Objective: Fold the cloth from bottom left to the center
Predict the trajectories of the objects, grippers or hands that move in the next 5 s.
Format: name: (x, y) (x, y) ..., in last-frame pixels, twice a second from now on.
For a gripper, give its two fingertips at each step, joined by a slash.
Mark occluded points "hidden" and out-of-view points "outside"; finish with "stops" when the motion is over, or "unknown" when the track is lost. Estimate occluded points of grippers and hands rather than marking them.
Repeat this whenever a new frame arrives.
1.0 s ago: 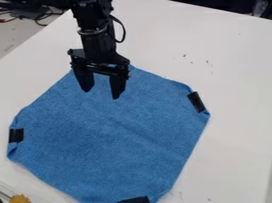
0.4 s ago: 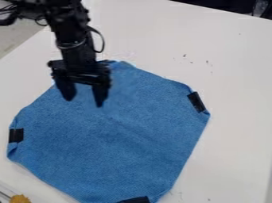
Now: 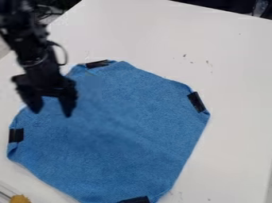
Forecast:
blue cloth with black tape: (108, 131) (108, 131) (108, 131) (108, 131) (108, 131) (108, 131) (106, 130) (104, 130) (111, 128) (121, 125) (128, 123)
black robot gripper: (36, 113)/(68, 117) (14, 123)/(43, 129) (0, 132)/(25, 139) (0, 137)/(18, 144) (0, 137)/(17, 143) (0, 133)/(16, 139) (3, 132)/(14, 135) (5, 128)/(12, 130) (32, 110)/(37, 112) (64, 89)/(69, 90) (88, 77)/(93, 78)

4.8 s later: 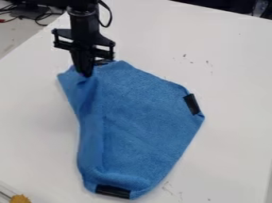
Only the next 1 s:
black robot gripper: (84, 76)/(88, 77) (95, 79)/(100, 80) (106, 82)/(112, 83)

